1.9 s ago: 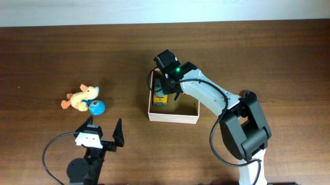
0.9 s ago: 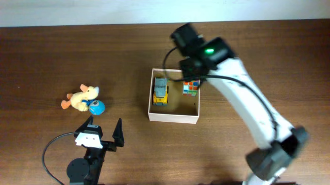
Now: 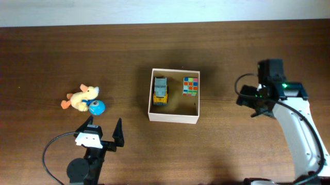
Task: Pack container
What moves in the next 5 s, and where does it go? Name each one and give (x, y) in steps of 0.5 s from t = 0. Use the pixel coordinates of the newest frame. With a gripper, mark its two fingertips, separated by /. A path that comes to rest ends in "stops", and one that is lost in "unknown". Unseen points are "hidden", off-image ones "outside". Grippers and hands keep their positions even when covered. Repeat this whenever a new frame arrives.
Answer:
black round wheel toy: hidden (250, 97) hidden hidden (250, 97) (250, 97) (250, 97) (249, 96) (246, 91) (239, 81) hidden
robot's right gripper: (243, 100)/(266, 109) (244, 91)/(267, 101) (239, 93)/(260, 100) (238, 94)/(259, 100) (241, 94)/(260, 98) (240, 95)/(257, 99) (243, 95)/(254, 97) (242, 95)/(253, 97) (242, 90)/(253, 92) (226, 74)/(237, 75) (187, 75)/(199, 71)

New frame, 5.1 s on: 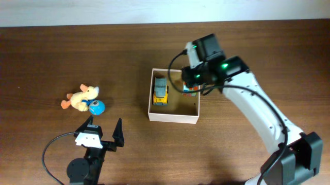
black round wheel toy: hidden hidden hidden hidden hidden (176, 96) (176, 103) (178, 106) stops
robot's right gripper: (182, 78)/(193, 74) (174, 84)/(185, 80) (171, 85)/(181, 80) (170, 87)/(179, 82) (170, 86)/(179, 80) (171, 87)/(182, 77) (171, 88)/(181, 78) (176, 75)/(191, 65) (231, 67)/(256, 72) (249, 70)/(276, 80) (248, 71)/(275, 80)

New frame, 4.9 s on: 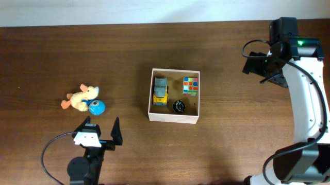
robot's left gripper: (90, 117)/(117, 118) (67, 92)/(95, 85) (56, 56)/(83, 47) (51, 46)/(78, 37) (55, 48)/(76, 31) (71, 64)/(90, 45) (69, 76)/(93, 62) (89, 81)/(115, 79) (117, 91)/(137, 90) (116, 97)/(135, 91) (90, 108)/(115, 97)

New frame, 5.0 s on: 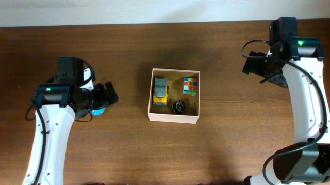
yellow plush duck: hidden (81, 98) (81, 98) (81, 98) (83, 101) (81, 101) (71, 82) (90, 66) (131, 67) (160, 82) (169, 100)
blue ball with eye: (97, 107) (97, 107) (97, 107) (97, 108) (98, 109) (98, 112) stops
robot's left gripper: (92, 108)/(116, 97) (79, 109)/(102, 95) (71, 102)/(92, 87) (72, 94)/(93, 82) (83, 96)/(95, 90) (89, 96)/(90, 95) (76, 74)/(77, 74) (89, 53)/(89, 52) (147, 60)/(148, 60) (168, 73)/(169, 73) (180, 96)/(181, 96)

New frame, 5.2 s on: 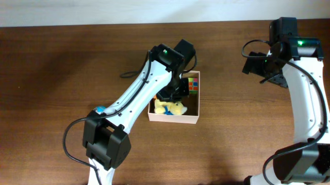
robot's left gripper: (177, 102)/(178, 102) (168, 98)/(181, 96) (171, 92)/(185, 90) (162, 104)/(176, 102) (157, 106)/(171, 106) (157, 109)/(170, 109) (159, 107)/(170, 107) (164, 90)/(176, 91) (127, 61)/(144, 57) (110, 75)/(127, 72) (102, 94)/(120, 91)

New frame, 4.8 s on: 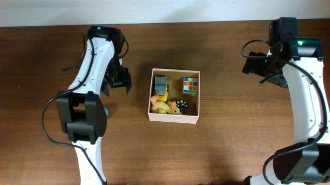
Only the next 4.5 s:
blue ball with eye: (100, 114) (100, 114) (100, 114) (99, 112) (97, 107) (96, 103) (98, 104) (97, 108) (98, 103) (106, 88)
robot's left gripper: (110, 96)/(127, 94) (91, 94)/(111, 91) (92, 113)/(112, 111) (95, 119)/(114, 117) (89, 114)/(107, 111) (89, 104)/(107, 100) (95, 104)/(103, 102) (95, 110)/(104, 108) (89, 104)/(99, 102) (110, 81)/(120, 79)

